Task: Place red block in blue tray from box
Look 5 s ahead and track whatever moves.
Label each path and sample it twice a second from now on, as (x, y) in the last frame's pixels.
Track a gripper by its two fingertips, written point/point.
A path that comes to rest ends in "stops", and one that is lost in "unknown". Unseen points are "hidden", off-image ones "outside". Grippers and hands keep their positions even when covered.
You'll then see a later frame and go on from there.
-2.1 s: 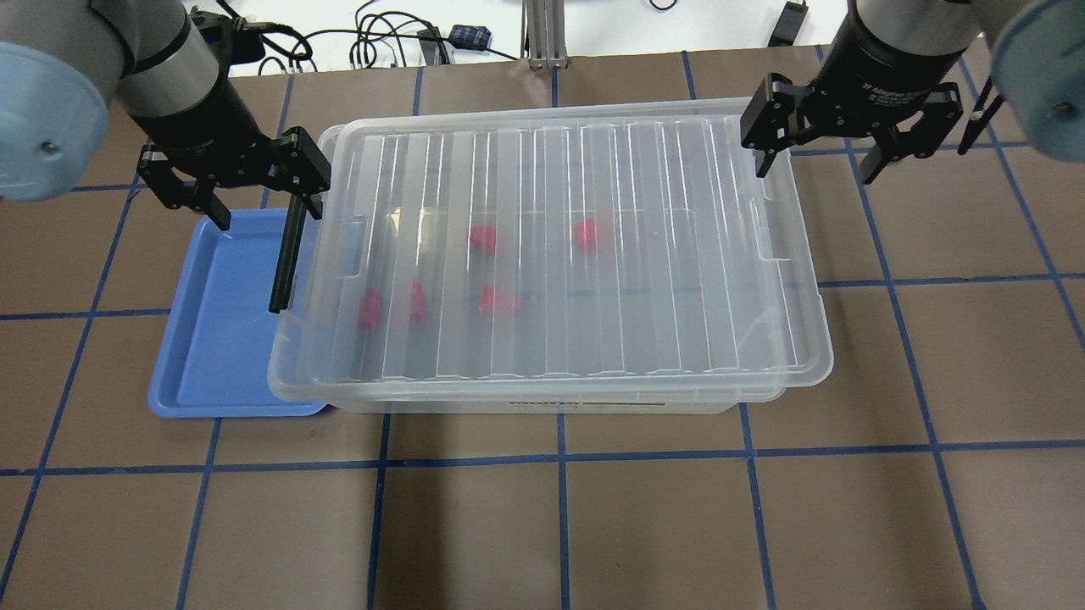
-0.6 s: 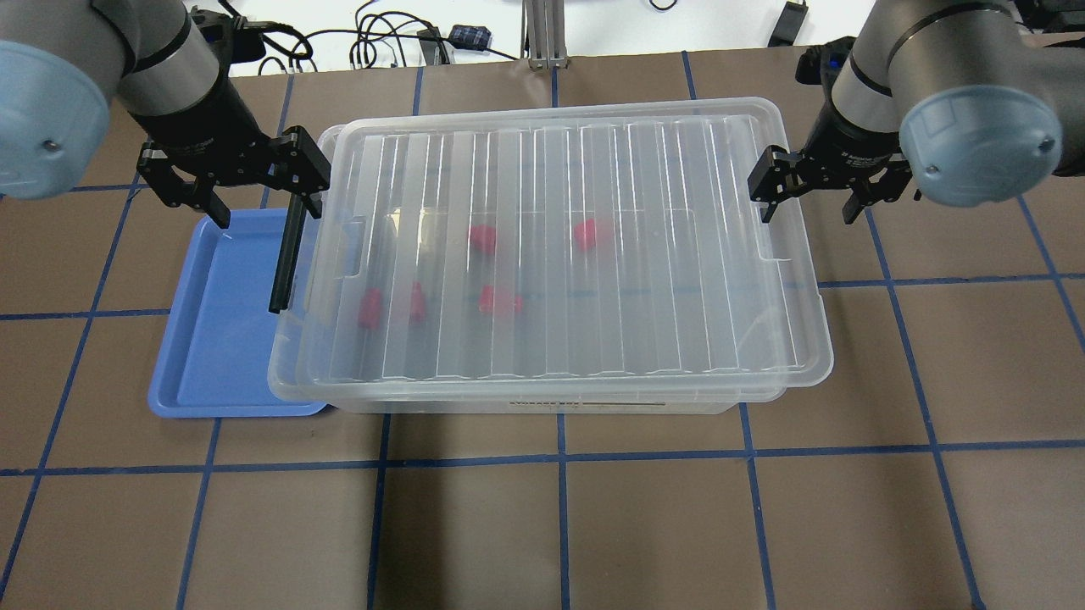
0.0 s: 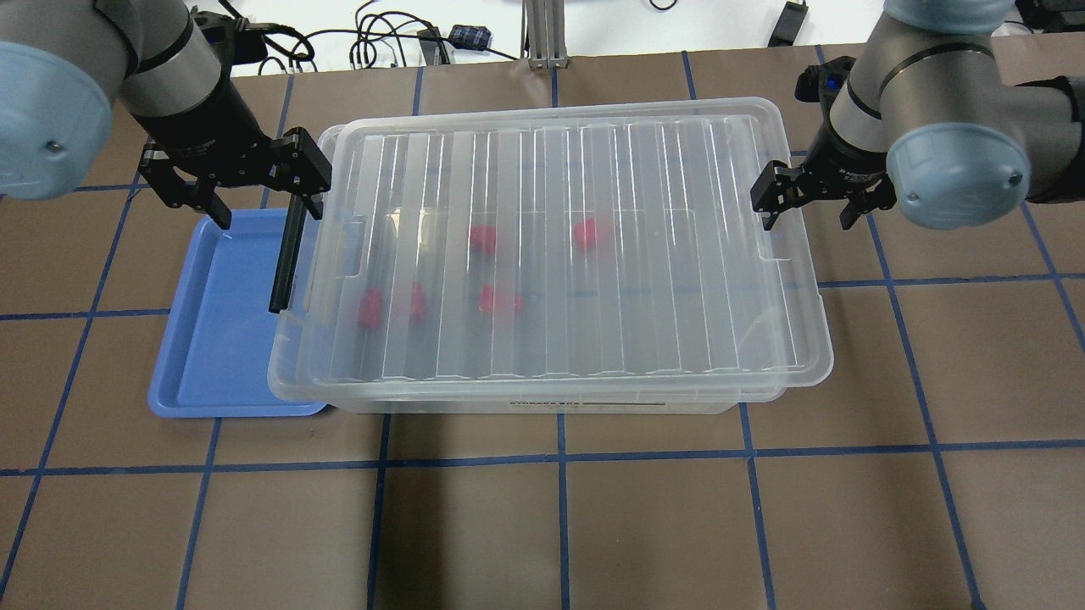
clear plastic box lid: (563, 242) (572, 242) (602, 241) (651, 241) (700, 242) (727, 243) (735, 243) (743, 244) (749, 244) stops
robot's left gripper: (233, 223)/(317, 213) (234, 222)/(318, 212) (228, 219)/(311, 208) (226, 216)/(309, 205) (239, 224)/(320, 213) (280, 226)/(358, 218) (326, 258)/(389, 251) (347, 291)/(398, 285) (370, 302)/(417, 296) (380, 310)/(425, 304) (387, 310)/(431, 303)
robot's right gripper: (769, 223)/(841, 223) (791, 221)/(863, 222) (824, 219)/(897, 219) (870, 217)/(944, 216) (928, 221)/(1003, 219) (964, 224)/(1040, 223) (972, 225)/(1049, 225) (976, 224)/(1053, 224) (980, 226)/(1059, 225) (996, 201)/(1078, 199) (1038, 145)/outside

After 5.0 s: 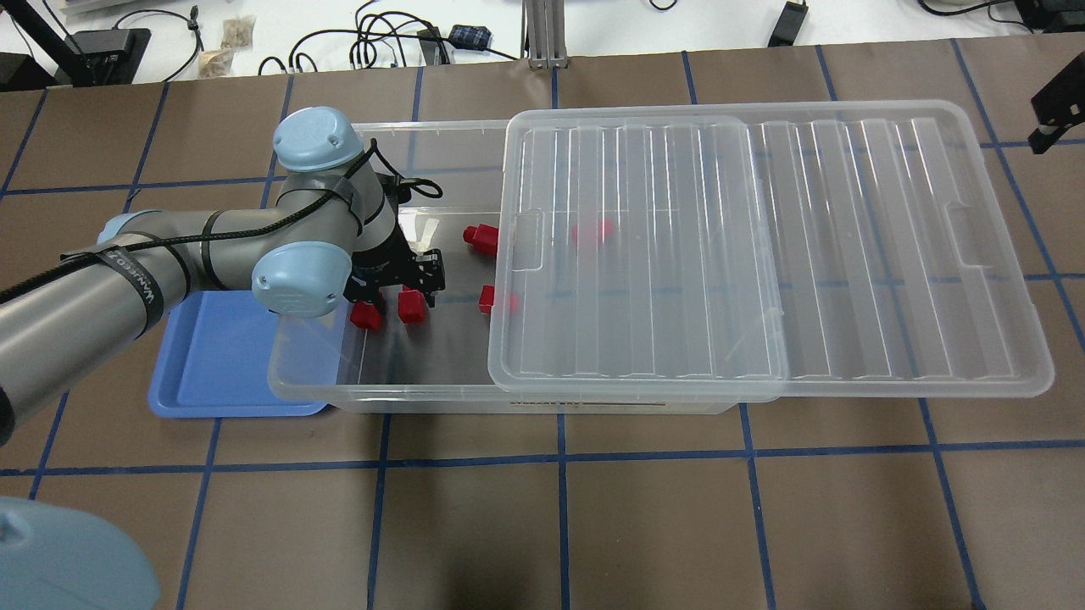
red block: (412, 303) (412, 303) (408, 292) (396, 259) (357, 209) (243, 197) (188, 225) (204, 274) (217, 293) (228, 301) (239, 309)
robot's left gripper: (387, 310)/(431, 303) (390, 313)/(433, 306) (404, 314)/(424, 311) (398, 279)/(415, 276) (359, 220)/(379, 216) (247, 197)/(269, 193) (166, 245)/(186, 243) (201, 292)/(219, 289) (225, 310)/(242, 307) (234, 316)/(250, 314) (220, 316)/(260, 312)
robot's right gripper: (1035, 143)/outside (883, 130)/(986, 135) (762, 130)/(860, 141) (754, 128)/(851, 140) (755, 128)/(852, 138) (743, 126)/(838, 139) (740, 127)/(835, 141) (747, 120)/(842, 130) stops

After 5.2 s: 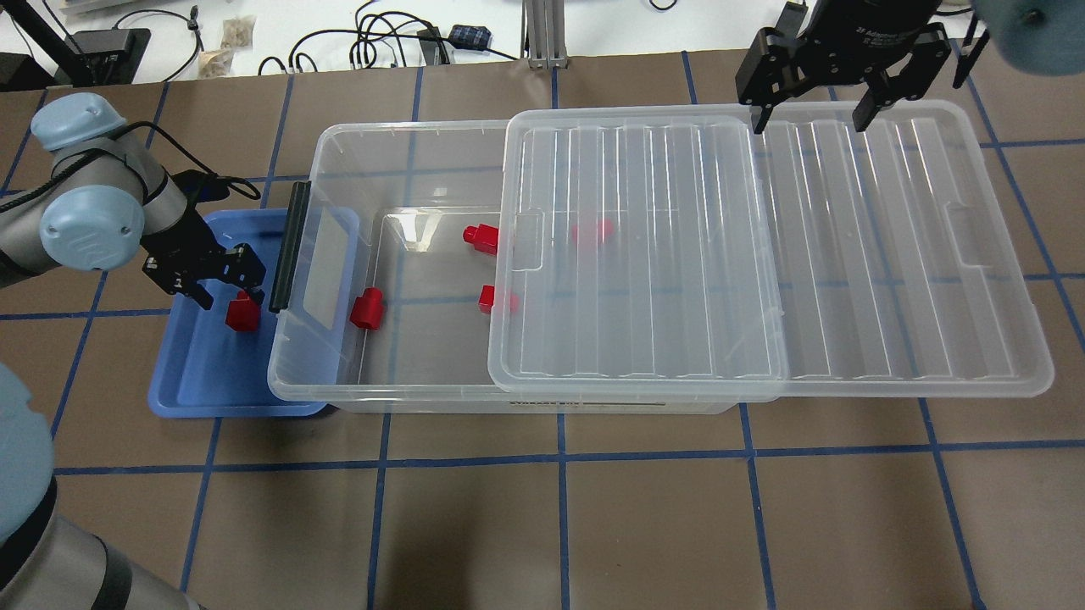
clear plastic box lid: (753, 244) (753, 244) (753, 244) (753, 244) (753, 244) (746, 244) (720, 242) (684, 241) (633, 241) (580, 241) (561, 243)
robot's left gripper: (216, 308)/(260, 303) (172, 245)/(234, 239) (166, 197)/(243, 191) (240, 222)/(321, 217) stops
robot's right gripper: (761, 126)/(854, 125) (887, 128)/(982, 125) (1016, 183)/outside (1045, 244)/outside (1026, 257)/outside (1008, 249)/(1081, 245) (977, 243)/(1050, 241) (937, 236)/(1010, 234) (890, 232)/(961, 231) (829, 229)/(901, 232) (800, 228)/(872, 232)

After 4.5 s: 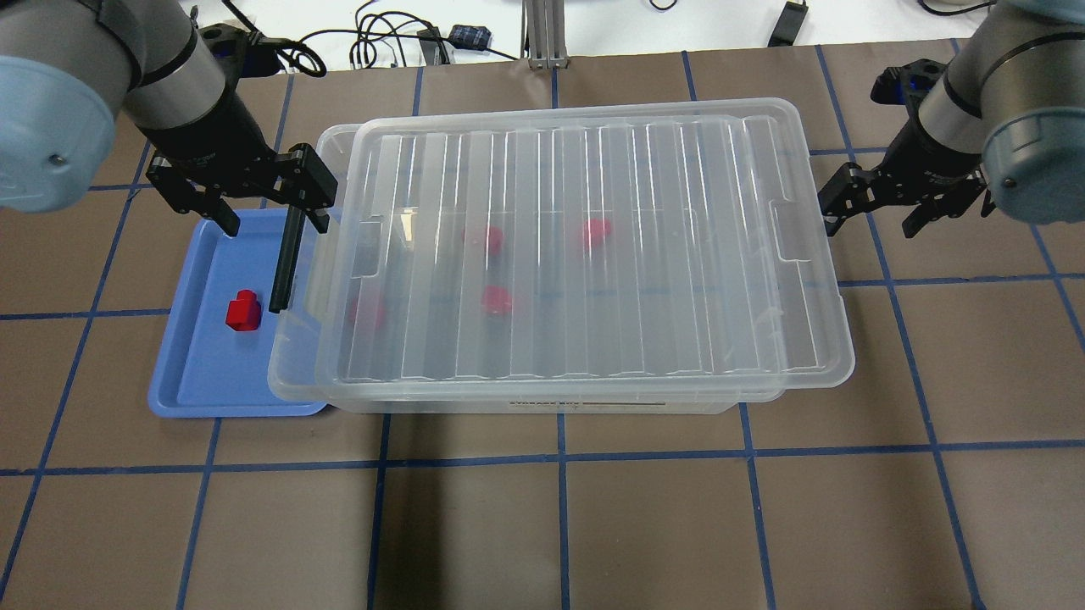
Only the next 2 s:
clear plastic box lid: (581, 241) (562, 243) (549, 244) stops
robot's right gripper: (832, 229)/(905, 231) (800, 228)/(873, 232) (810, 207)/(886, 209) (847, 167)/(937, 171) (764, 169)/(859, 178)

